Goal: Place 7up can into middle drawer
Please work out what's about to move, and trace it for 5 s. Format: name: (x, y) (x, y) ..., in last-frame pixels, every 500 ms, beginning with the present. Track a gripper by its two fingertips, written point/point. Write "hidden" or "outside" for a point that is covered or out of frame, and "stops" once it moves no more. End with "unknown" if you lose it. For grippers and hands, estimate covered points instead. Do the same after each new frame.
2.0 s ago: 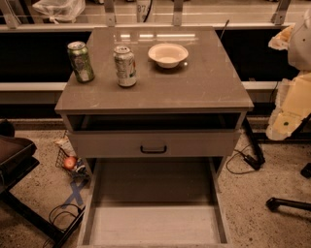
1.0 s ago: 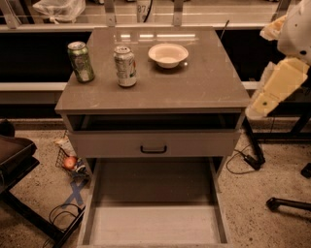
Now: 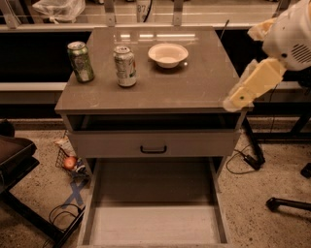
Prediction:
robot gripper with yellow fingers: (226, 106)/(249, 32) (205, 107)/(234, 41) (183, 109)/(220, 50) (163, 106)/(205, 54) (148, 93)/(190, 47) (136, 83)/(177, 41) (128, 76)/(168, 36) (115, 69)/(152, 31) (102, 72)/(137, 39) (101, 70)/(131, 41) (103, 63)/(117, 47)

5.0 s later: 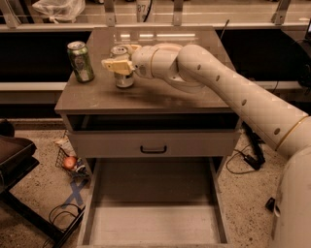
silver 7up can: (122, 67) (121, 68) (119, 67) (124, 60) (131, 60) (134, 90) (142, 128) (156, 130) (151, 130) (153, 145) (157, 161)
robot gripper with yellow fingers: (103, 63)/(117, 47) (103, 62)/(115, 48) (102, 61)/(113, 48) (106, 53)/(118, 39) (111, 52)/(122, 36) (113, 85)/(127, 65) (121, 124)/(137, 103) (135, 125)/(152, 105) (132, 125)/(148, 105) (135, 143)/(148, 123) (142, 161)/(152, 140)

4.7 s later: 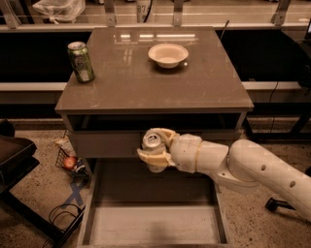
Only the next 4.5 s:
silver 7up can: (155, 152) (158, 166) (155, 173) (145, 184) (138, 189) (133, 191) (128, 193) (125, 195) stops
robot gripper with yellow fingers: (138, 151)/(150, 130) (143, 166)/(153, 144) (141, 175)/(151, 153) (133, 187)/(140, 165) (127, 193)/(133, 173) (123, 196)/(128, 177) (119, 198)/(123, 179) (115, 199)/(119, 181) stops

